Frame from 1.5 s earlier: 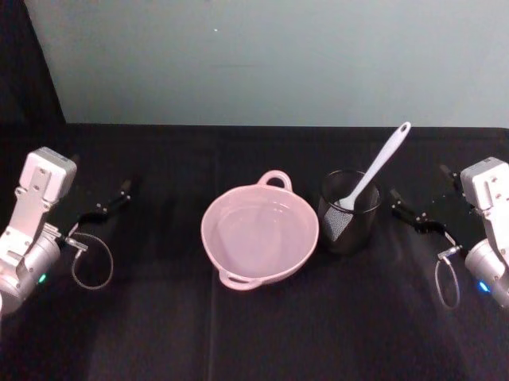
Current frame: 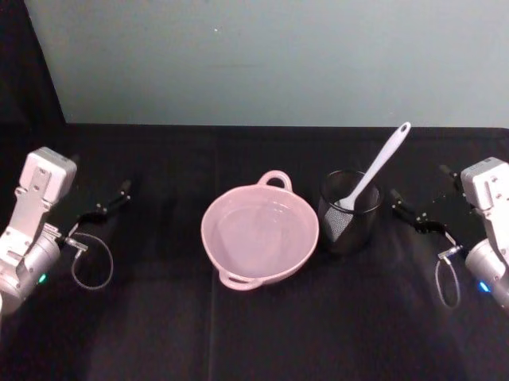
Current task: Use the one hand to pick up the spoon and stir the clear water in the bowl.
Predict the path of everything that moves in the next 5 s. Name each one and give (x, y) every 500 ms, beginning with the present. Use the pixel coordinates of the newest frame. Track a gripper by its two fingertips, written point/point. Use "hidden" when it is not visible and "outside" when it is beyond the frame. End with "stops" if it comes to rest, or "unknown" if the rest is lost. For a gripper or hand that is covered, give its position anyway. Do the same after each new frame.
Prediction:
white spatula spoon: (366, 183) (366, 183) (366, 183) (366, 183) (366, 183) (366, 183) (366, 170) (366, 140) (363, 120) (365, 113) (368, 121)
robot's right gripper: (394, 195)/(440, 171) (407, 179)/(457, 163) (384, 151)/(422, 149) (376, 131)/(406, 140) (375, 130)/(394, 139) (383, 131)/(389, 134) (385, 120)/(389, 121) (364, 82)/(369, 80) (358, 55)/(364, 52) (359, 52)/(365, 49) (363, 59)/(369, 56)

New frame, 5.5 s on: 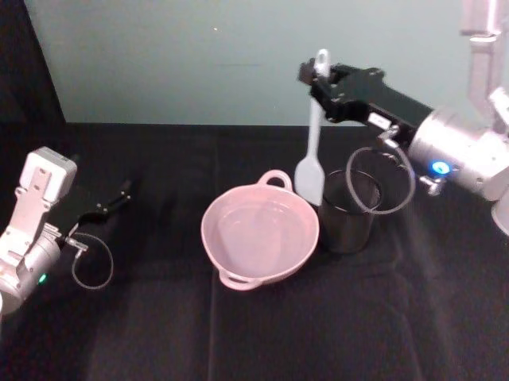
white spatula spoon: (313, 132) (288, 149) (262, 166) (236, 183) (270, 177) (271, 189) (248, 191) (233, 179) (264, 170) (270, 184) (249, 190)
robot's right gripper: (301, 73)/(307, 70) (249, 116)/(254, 112) (228, 155)/(233, 151) (217, 139)/(222, 135) (255, 121)/(259, 118) (266, 142)/(270, 139) (219, 153)/(224, 149) (214, 130)/(218, 126) (252, 117)/(257, 114) (263, 139)/(267, 136) (227, 148)/(232, 144)

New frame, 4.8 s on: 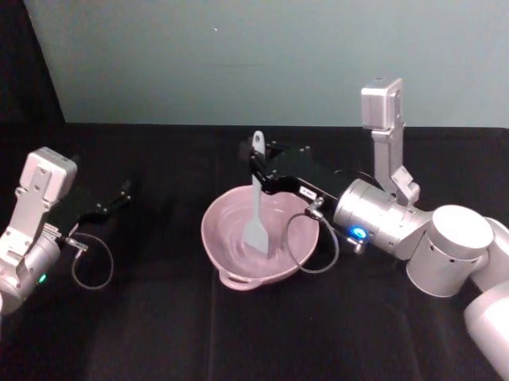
white spatula spoon: (257, 196) (238, 180) (258, 183) (278, 187) (275, 178) (271, 170) (271, 173) (259, 189) (241, 184) (255, 172) (277, 178)
robot's right gripper: (242, 149)/(246, 146) (222, 132)/(227, 129) (255, 116)/(260, 113) (265, 137)/(270, 134) (231, 144)/(236, 140) (234, 121)/(239, 118) (269, 119)/(273, 117) (244, 143)/(249, 139) (218, 136)/(223, 133) (251, 116)/(255, 114) (272, 125)/(277, 122)

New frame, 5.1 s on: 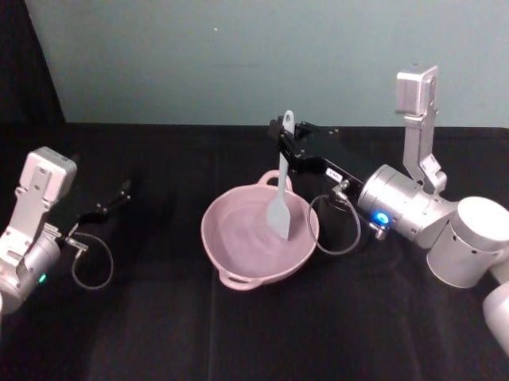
white spatula spoon: (282, 179) (271, 176) (261, 172) (255, 172) (267, 187) (268, 192) (250, 183) (251, 179) (278, 182) (260, 194) (268, 155)
robot's right gripper: (272, 128)/(277, 125) (240, 148)/(244, 145) (216, 134)/(221, 130) (248, 119)/(253, 116) (275, 132)/(280, 129) (248, 155)/(252, 151) (213, 146)/(217, 143) (243, 121)/(248, 118) (269, 130)/(274, 128) (245, 143)/(250, 140) (252, 103)/(257, 99)

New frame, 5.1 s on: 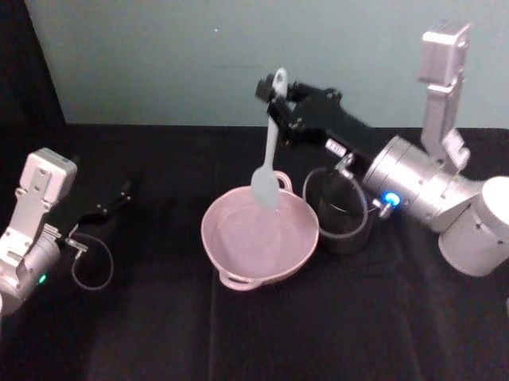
white spatula spoon: (270, 144) (340, 103) (370, 131) (363, 161) (360, 177) (362, 185) (368, 190) stops
robot's right gripper: (261, 86)/(266, 82) (337, 41)/(344, 38) (377, 70)/(384, 66) (363, 107)/(369, 105) (371, 125)/(376, 125) (376, 133)/(380, 134) (377, 139)/(391, 141) (387, 154)/(415, 159) (398, 183)/(435, 181) (412, 187)/(459, 171) (390, 179)/(434, 156)

